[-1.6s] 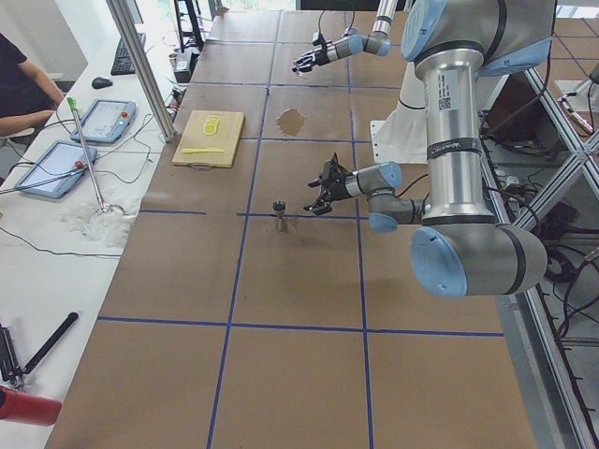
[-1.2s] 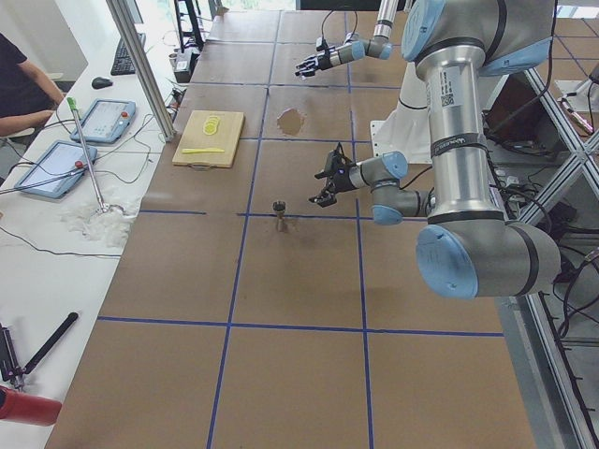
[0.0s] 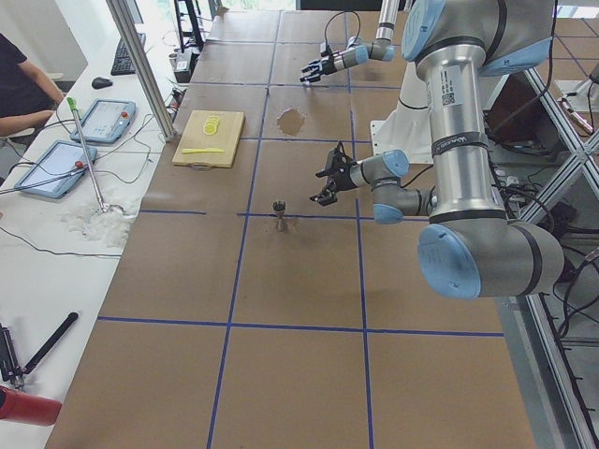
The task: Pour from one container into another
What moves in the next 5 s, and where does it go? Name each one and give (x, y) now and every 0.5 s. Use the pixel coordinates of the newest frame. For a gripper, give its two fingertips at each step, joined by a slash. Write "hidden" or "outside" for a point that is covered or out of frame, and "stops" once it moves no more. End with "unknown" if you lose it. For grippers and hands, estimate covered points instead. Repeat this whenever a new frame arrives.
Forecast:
robot's left gripper: (311, 199)/(317, 177) (311, 198)/(317, 177) (311, 198)/(317, 176) (317, 189)/(324, 167) (321, 183)/(328, 161) (312, 187)/(321, 167) (298, 195)/(310, 175) (277, 221)/(293, 201) (250, 255)/(270, 234) (233, 279)/(254, 253) (235, 289)/(254, 260)
robot's right gripper: (301, 83)/(302, 75) (303, 83)/(304, 72) (309, 80)/(309, 69) (324, 77)/(322, 67) (337, 70)/(334, 61) (334, 60)/(333, 51) (320, 48)/(317, 36) (312, 36)/(307, 24) (307, 24)/(302, 14) (306, 14)/(300, 6) (302, 15)/(297, 7)

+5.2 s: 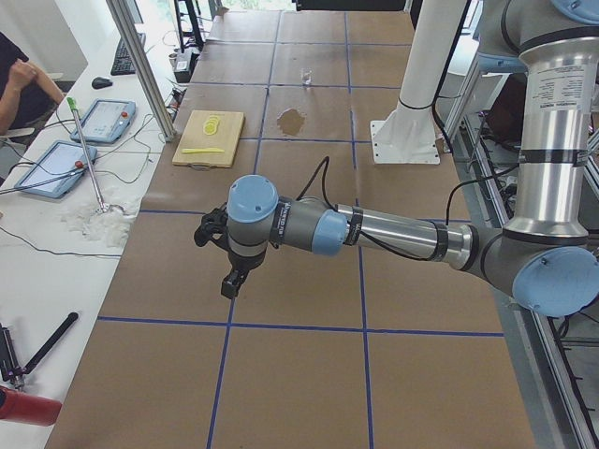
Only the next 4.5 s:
robot's left gripper: (234, 293)/(254, 264) (236, 311)/(255, 281) (242, 332)/(259, 301) (246, 336)/(259, 303) (244, 334)/(256, 301) (240, 332)/(252, 299) stops

